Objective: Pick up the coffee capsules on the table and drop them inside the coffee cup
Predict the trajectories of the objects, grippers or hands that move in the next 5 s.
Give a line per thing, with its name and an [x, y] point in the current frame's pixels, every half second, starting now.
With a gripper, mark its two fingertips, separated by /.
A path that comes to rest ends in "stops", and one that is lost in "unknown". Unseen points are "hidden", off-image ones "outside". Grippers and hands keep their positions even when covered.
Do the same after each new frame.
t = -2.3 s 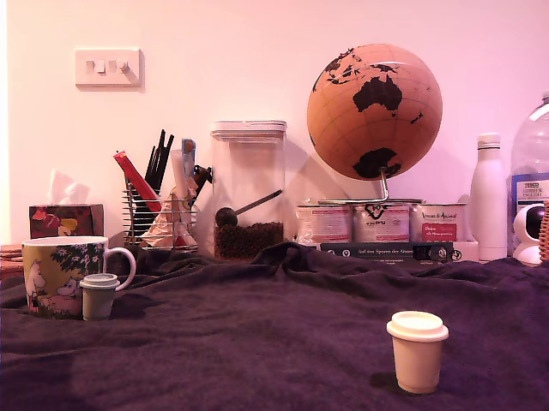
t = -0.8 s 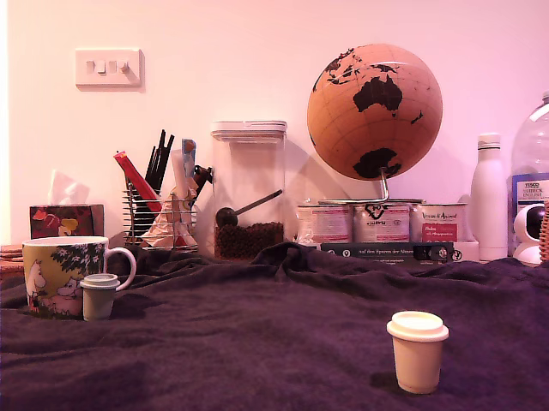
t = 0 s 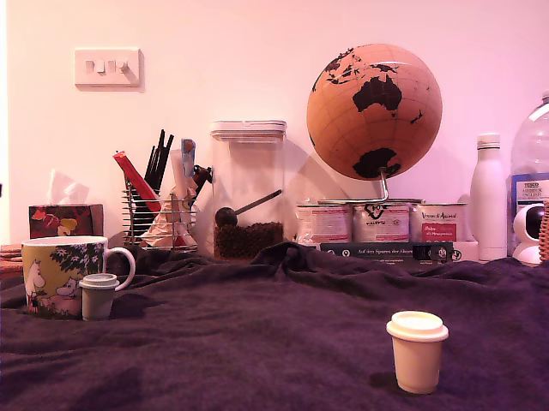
black robot gripper: [1, 191]/[0, 187] [23, 199]/[21, 194] [48, 221]/[45, 215] [65, 246]/[60, 240] [78, 283]/[71, 275] [92, 296]/[83, 287] [108, 300]/[91, 289] [112, 306]/[91, 293] [114, 311]/[89, 296] [114, 310]/[88, 296] [121, 306]/[94, 293]

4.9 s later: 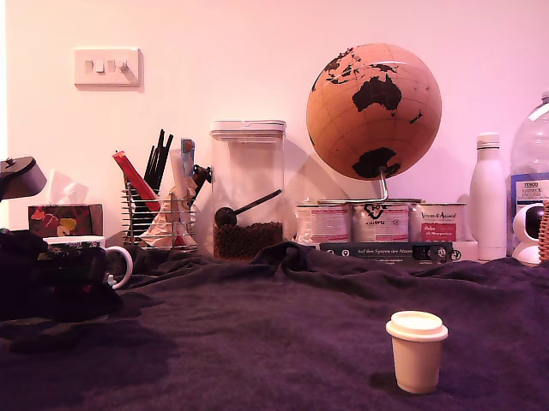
grey-green cup-shaped coffee capsule: [97, 296] hidden hidden hidden [104, 294] [121, 291] [130, 235] [114, 194] [74, 196] [33, 205] [42, 198]
black robot gripper: [120, 306]/[93, 293] [124, 307]/[97, 294] [129, 307]/[101, 295] [124, 308]/[102, 296] [118, 308]/[103, 297] [134, 306]/[122, 296] [143, 248]/[131, 241] [126, 207]/[115, 202] [86, 209]/[76, 204] [46, 218]/[37, 213] [54, 215]/[47, 208]

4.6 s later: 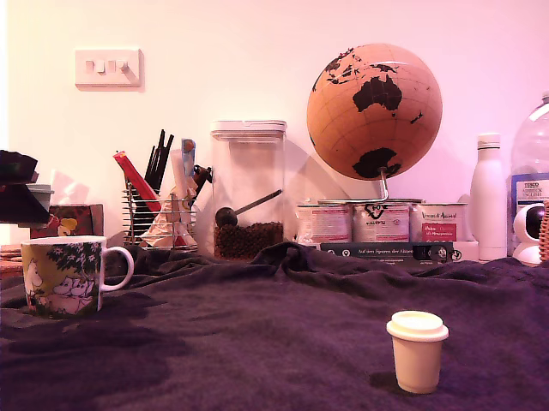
grey-green cup-shaped coffee capsule: [33, 205] [46, 195] [62, 173] [66, 196] [65, 218] [64, 219] hidden hidden hidden hidden hidden
black robot gripper: [46, 218]/[37, 213] [57, 213]/[51, 206] [71, 186]/[64, 180] [74, 207]/[69, 200] [73, 228]/[68, 221] [60, 230]/[71, 223] [36, 233]/[77, 226] [63, 216]/[73, 211] [94, 170]/[92, 166] [124, 119]/[121, 115] [154, 117]/[152, 112]

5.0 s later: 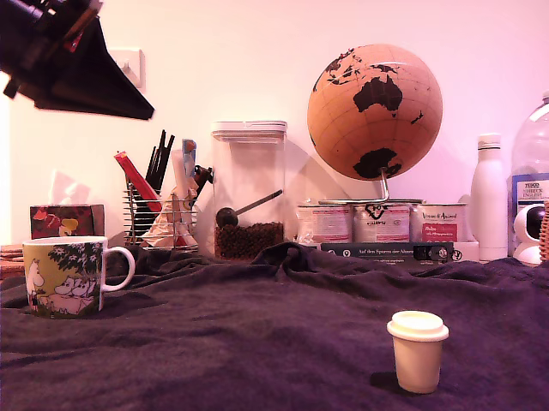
black robot gripper: [151, 116]/[149, 111] [177, 127]/[174, 122] [197, 158]/[196, 152] [218, 189]/[217, 182] [195, 231]/[195, 222] [209, 249]/[209, 239] [235, 281]/[235, 271] [258, 304]/[257, 293] [340, 310]/[334, 298] [378, 330]/[368, 312] [407, 349]/[393, 326]

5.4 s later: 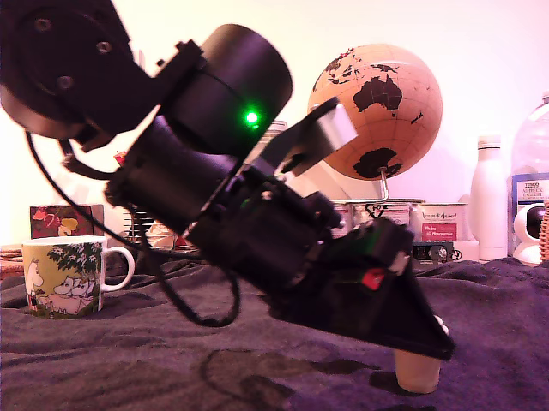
cream cup-shaped coffee capsule: [417, 352] [417, 352] [417, 352] [411, 335] [396, 292] [382, 249] [364, 215] [314, 178] [275, 151] [189, 158] [103, 165]
black robot gripper: [450, 353]/[424, 328] [458, 349]/[427, 325] [463, 361]/[428, 334] [463, 351]/[424, 324] [437, 305]/[410, 285] [411, 258]/[395, 246] [386, 223]/[378, 215] [334, 187]/[327, 181] [294, 160]/[287, 155] [207, 166]/[200, 161] [119, 172]/[112, 168]

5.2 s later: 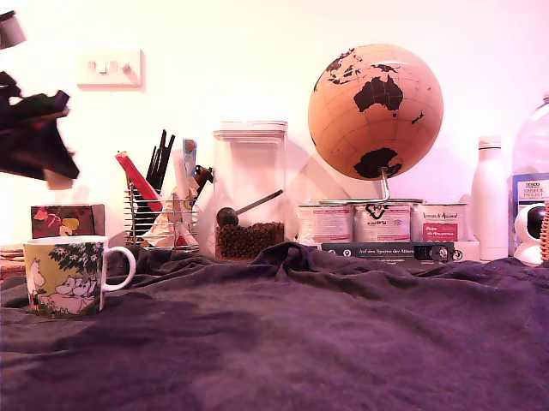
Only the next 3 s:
cream cup-shaped coffee capsule: [60, 169] [59, 167] [58, 177] [59, 208] [66, 229] [68, 238] [68, 242]
black robot gripper: [75, 176]/[69, 171] [76, 175]/[69, 170] [74, 185]/[68, 180] [66, 215]/[70, 210] [56, 238]/[81, 233] [52, 245]/[85, 240] [51, 245]/[85, 240]

